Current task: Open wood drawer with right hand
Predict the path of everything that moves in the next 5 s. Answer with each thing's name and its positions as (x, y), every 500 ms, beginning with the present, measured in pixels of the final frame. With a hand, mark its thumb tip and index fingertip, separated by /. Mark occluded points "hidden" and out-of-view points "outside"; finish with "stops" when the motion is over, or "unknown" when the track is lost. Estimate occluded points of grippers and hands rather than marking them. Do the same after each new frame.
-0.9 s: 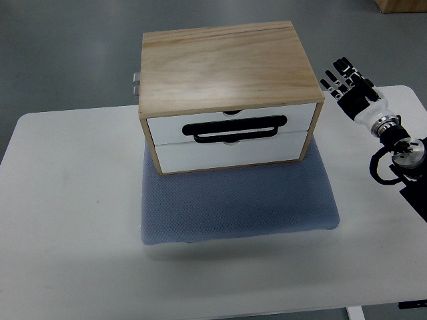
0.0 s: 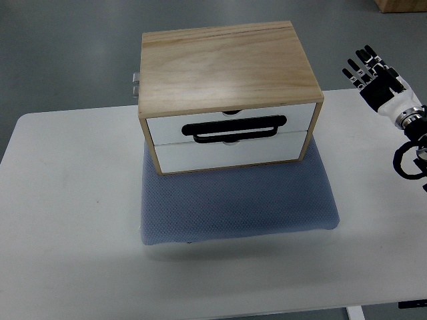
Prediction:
white-fronted wooden drawer with black handle: (232, 125) (232, 125) (232, 125) (232, 125) (232, 125) (232, 125) (232, 125) (232, 125) (234, 131) (236, 138) (237, 141)
right robot hand: (367, 47)/(358, 52) (354, 58)/(340, 50) (342, 70)/(322, 48) (329, 81)/(304, 46) (280, 149)/(247, 107) (268, 158)/(239, 121) (265, 159)/(239, 125) (265, 164)/(240, 133) (271, 177)/(243, 143) (281, 192)/(251, 158) (288, 200)/(256, 164)

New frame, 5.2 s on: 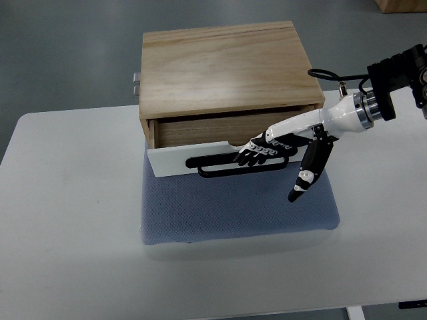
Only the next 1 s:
right robot hand: (290, 201)/(258, 165) (298, 143)/(269, 105) outside

